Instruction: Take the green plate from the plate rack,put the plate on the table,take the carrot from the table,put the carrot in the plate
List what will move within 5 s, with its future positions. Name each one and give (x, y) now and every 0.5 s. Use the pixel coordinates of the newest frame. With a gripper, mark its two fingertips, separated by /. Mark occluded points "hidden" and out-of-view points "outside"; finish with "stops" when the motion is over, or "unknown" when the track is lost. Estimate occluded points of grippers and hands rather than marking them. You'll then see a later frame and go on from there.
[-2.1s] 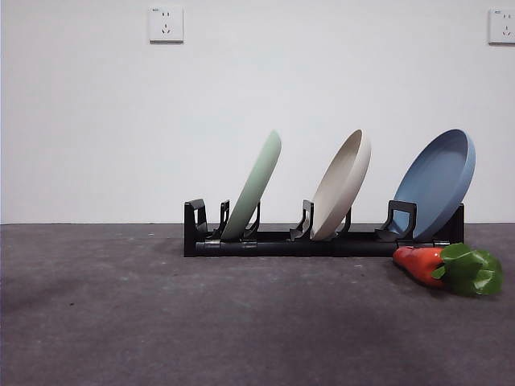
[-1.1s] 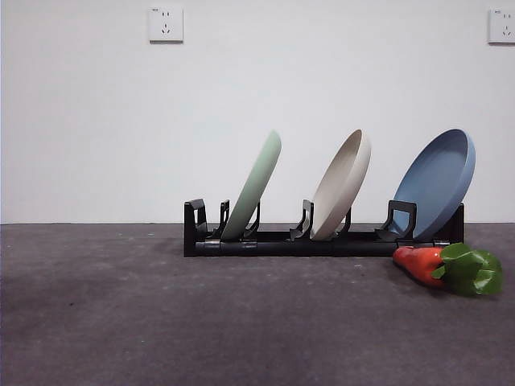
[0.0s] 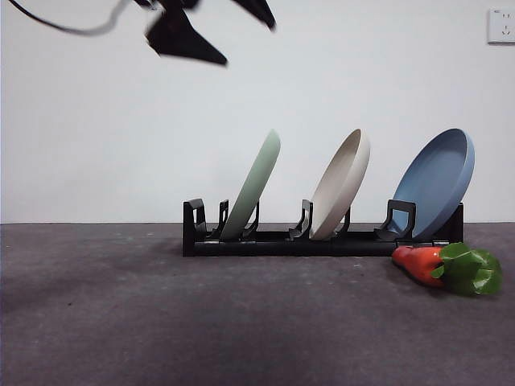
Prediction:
green plate: (253, 185) (253, 185) (253, 185) (256, 153) (236, 80) (215, 107) (243, 259) (253, 280) stops
orange carrot with green leaves: (448, 269) (448, 269) (448, 269) (448, 269) (448, 269) (448, 269) (448, 269) (448, 269) (448, 269) (448, 269) (445, 256)
left gripper: (227, 63)/(274, 29) (248, 153)/(294, 140) (263, 164)/(285, 164) (266, 125)/(276, 128) (267, 70)/(277, 72) outside (254, 272)/(261, 286) (259, 295)/(277, 329) (275, 161)/(314, 187) outside outside
right gripper: outside outside outside outside outside outside outside outside outside (404, 213)/(475, 226) (394, 249)/(455, 242)

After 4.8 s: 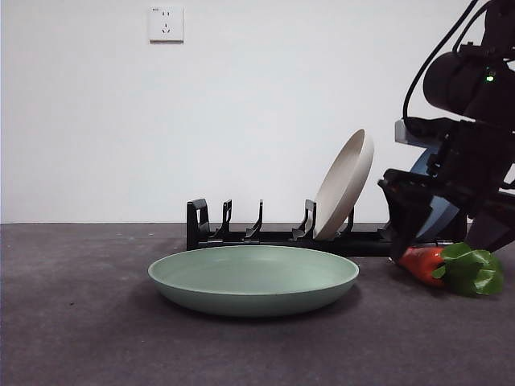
orange carrot with green leaves: (448, 269) (438, 234) (371, 204) (283, 238) (273, 272) stops
right gripper: (393, 261)/(462, 254) (396, 230)/(443, 222) (337, 201)/(372, 192) (251, 237)/(288, 226) (225, 248)/(291, 251) (343, 58)/(433, 118) outside outside outside outside outside

